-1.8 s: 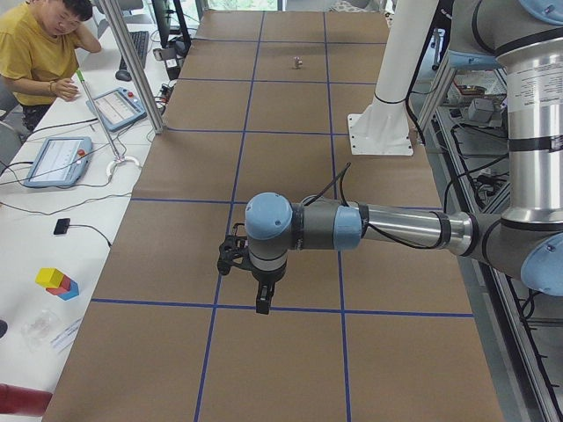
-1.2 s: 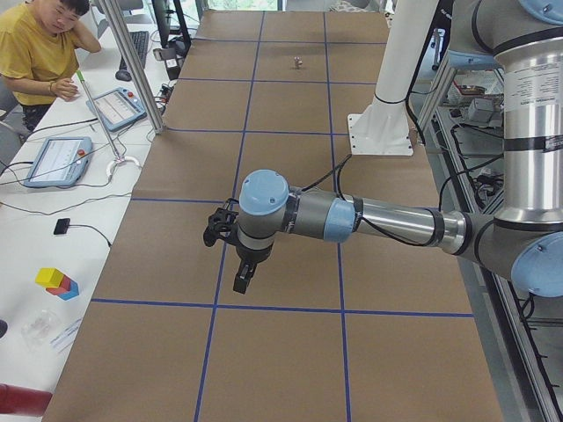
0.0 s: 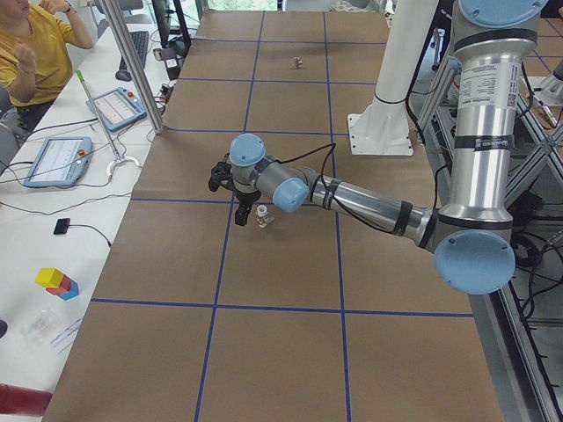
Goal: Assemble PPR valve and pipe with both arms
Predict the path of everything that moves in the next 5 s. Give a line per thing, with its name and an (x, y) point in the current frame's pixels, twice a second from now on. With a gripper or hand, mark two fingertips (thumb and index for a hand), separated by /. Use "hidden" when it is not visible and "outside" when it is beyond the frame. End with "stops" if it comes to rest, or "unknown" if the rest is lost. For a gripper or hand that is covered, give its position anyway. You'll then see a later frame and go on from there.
white and brass PPR valve: (263, 216) (263, 216) (263, 216) (264, 214) (265, 212) (265, 210) (270, 185) (276, 152) (280, 127) (278, 126) (275, 126)
hand on the left: (18, 46)/(26, 41) outside outside outside outside (12, 24)/(21, 21) outside outside outside outside (7, 68)/(15, 64)
hand on the right: (46, 9)/(40, 4) (41, 40)/(40, 40) (37, 71)/(40, 77) (32, 65)/(34, 69) (28, 49)/(27, 48) (23, 32)/(19, 28) outside outside outside outside (26, 69)/(23, 74)
robot's left gripper: (243, 224)/(253, 200) (256, 221)/(265, 201) (262, 220)/(270, 201) (260, 224)/(268, 205) (261, 221)/(265, 210) (262, 214)/(266, 205) (267, 170)/(270, 162) (279, 136)/(280, 129) (278, 127)/(278, 120) stops

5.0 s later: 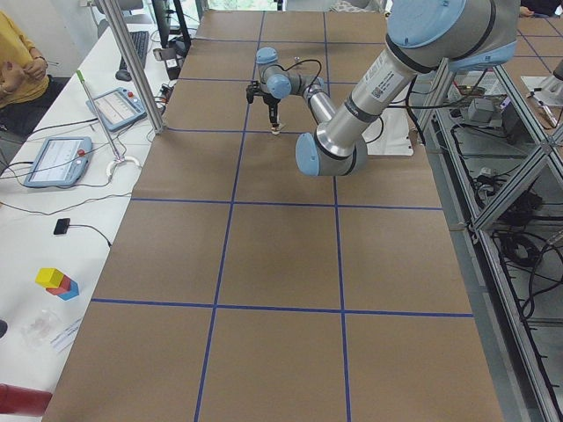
hand on the left: (7, 68)/(15, 64) outside outside outside outside outside outside outside outside outside (67, 77)/(72, 80)
hand on the right: (26, 69)/(23, 74) (30, 74)/(30, 80) (34, 79)/(37, 86) (43, 82)/(47, 88) (53, 84)/(57, 89) (58, 85)/(63, 90) (55, 85)/(60, 91) outside outside outside outside
robot's left gripper: (275, 127)/(276, 121) (275, 128)/(276, 115) (272, 124)/(273, 109) (273, 139)/(276, 122) (272, 153)/(279, 137) stops
robot's right gripper: (278, 10)/(275, 3) (278, 10)/(275, 3) (278, 11)/(275, 3) (277, 17)/(275, 11) (278, 34)/(277, 28) (285, 47)/(284, 39) (289, 55)/(289, 47) (293, 61)/(293, 52) (295, 63)/(295, 55) (297, 64)/(297, 59) (298, 64)/(298, 59)

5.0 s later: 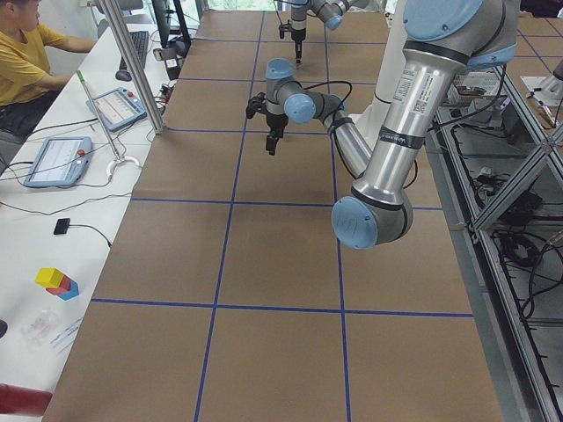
small metal pipe fitting: (297, 62) (297, 62) (285, 62) (275, 65) (276, 72) (277, 87) (272, 102) (272, 108) (273, 110) stops
hand on the left: (67, 77)/(72, 80) outside outside outside (57, 90)/(62, 93) outside outside outside outside outside outside
robot's left gripper: (272, 155)/(280, 139) (272, 155)/(279, 139) (262, 165)/(271, 148) (240, 186)/(255, 170) (216, 236)/(238, 217) (207, 310)/(231, 284) (210, 324)/(232, 295) stops
robot's right gripper: (298, 64)/(298, 59) (296, 62)/(296, 59) (285, 63)/(285, 61) (274, 63)/(274, 60) (277, 71)/(278, 69) (279, 86)/(281, 83) (273, 102)/(276, 98) (270, 108)/(273, 105) (272, 109)/(274, 105) stops

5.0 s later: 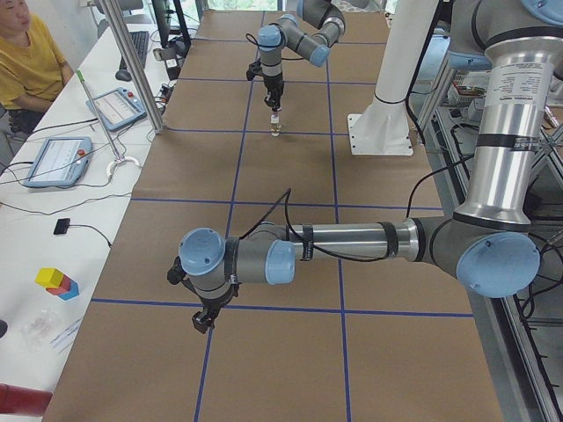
robot's left gripper: (212, 325)/(234, 296) (212, 325)/(234, 297) (212, 325)/(234, 297) (212, 326)/(234, 297) (212, 326)/(234, 297) (212, 326)/(234, 297) (212, 326)/(234, 297) (212, 326)/(234, 297) (214, 328)/(235, 299) (227, 335)/(240, 302) (229, 312)/(234, 278)
robot's right gripper: (275, 111)/(278, 108) (275, 111)/(278, 108) (275, 112)/(278, 108) (276, 113)/(279, 109) (276, 113)/(278, 109) (276, 114)/(279, 110) (275, 116)/(279, 109) (274, 117)/(279, 107) (260, 102)/(267, 89) (245, 64)/(249, 53) (248, 37)/(248, 26)

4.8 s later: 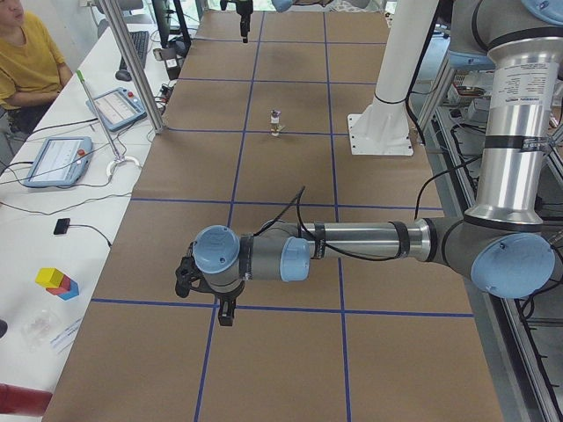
robot's left gripper: (230, 316)/(235, 282) (223, 310)/(232, 277) (234, 320)/(245, 288) (242, 320)/(250, 287) (251, 320)/(258, 287) (260, 321)/(267, 287) (264, 323)/(270, 289) stops
robot's right gripper: (245, 43)/(247, 32) (255, 24)/(254, 14) (269, 8)/outside (284, 6)/outside stops

